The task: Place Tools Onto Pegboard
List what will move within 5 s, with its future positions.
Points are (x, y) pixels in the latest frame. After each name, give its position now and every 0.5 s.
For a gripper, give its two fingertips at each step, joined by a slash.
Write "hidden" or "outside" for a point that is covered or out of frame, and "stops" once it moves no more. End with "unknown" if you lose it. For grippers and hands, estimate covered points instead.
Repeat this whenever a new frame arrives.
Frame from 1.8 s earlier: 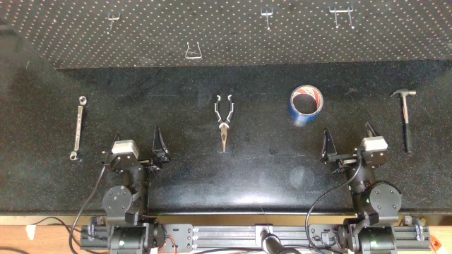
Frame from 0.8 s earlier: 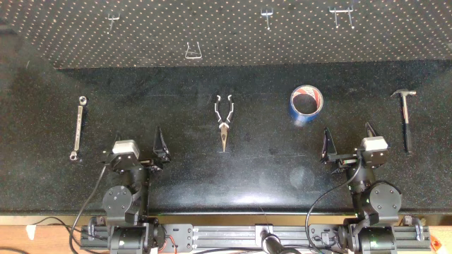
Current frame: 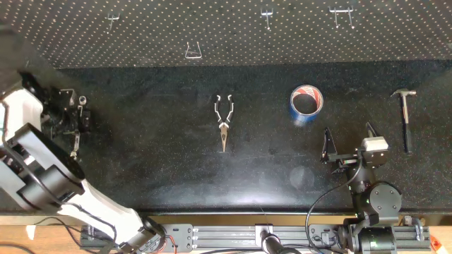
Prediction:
silver wrench: (78, 128) (84, 131) (104, 84) (123, 66) (118, 65) (112, 64) (118, 57) (123, 49) (127, 41) stops
left gripper: (73, 123)/(89, 123) (81, 118)/(87, 118) (97, 78)/(103, 75) (117, 56)/(124, 56) (112, 56)/(118, 55) (107, 55)/(113, 54) (112, 50)/(119, 48) (158, 77)/(174, 76) (210, 112)/(238, 111) (211, 110)/(238, 109) (213, 109)/(236, 108)

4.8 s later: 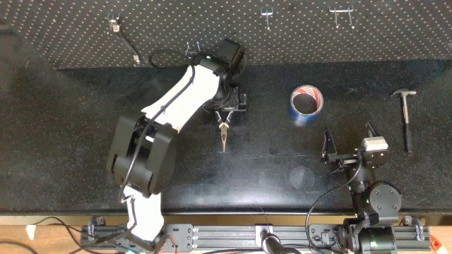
black and white pliers: (224, 121) (224, 121) hidden (181, 41) (191, 51) stops
blue tape roll: (306, 104) (306, 104) (306, 104) (306, 104) (306, 104) (306, 104) (306, 104) (298, 88) (286, 63) (274, 37) (268, 27)
left gripper: (211, 109)/(238, 108) (215, 109)/(232, 108) (190, 83)/(204, 83) (171, 35)/(189, 30) (146, 82)/(176, 71) (115, 133)/(155, 122) (127, 129)/(166, 127) stops
right gripper: (327, 127)/(368, 122) (327, 127)/(368, 122) (327, 127)/(368, 122) (327, 127)/(368, 122) (327, 127)/(368, 122) (327, 127)/(368, 122) (324, 127)/(365, 125) (308, 109)/(343, 109) (284, 80)/(308, 78) (261, 50)/(273, 47) (270, 66)/(288, 59)

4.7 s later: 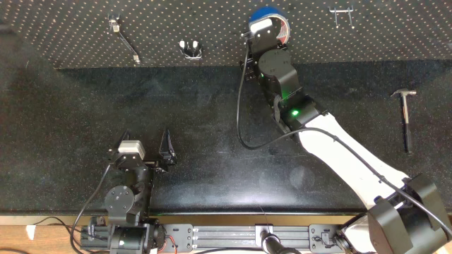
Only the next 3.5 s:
black-handled hammer: (406, 119) (406, 119) (406, 119) (406, 119) (386, 92) (351, 46) (339, 29) (340, 30)
right gripper: (251, 38)/(259, 35) (283, 84)/(307, 76) (355, 117)/(383, 114) (401, 127)/(415, 128) (383, 109)/(397, 108) (349, 79)/(374, 75) (323, 97)/(359, 86) (315, 126)/(355, 113)

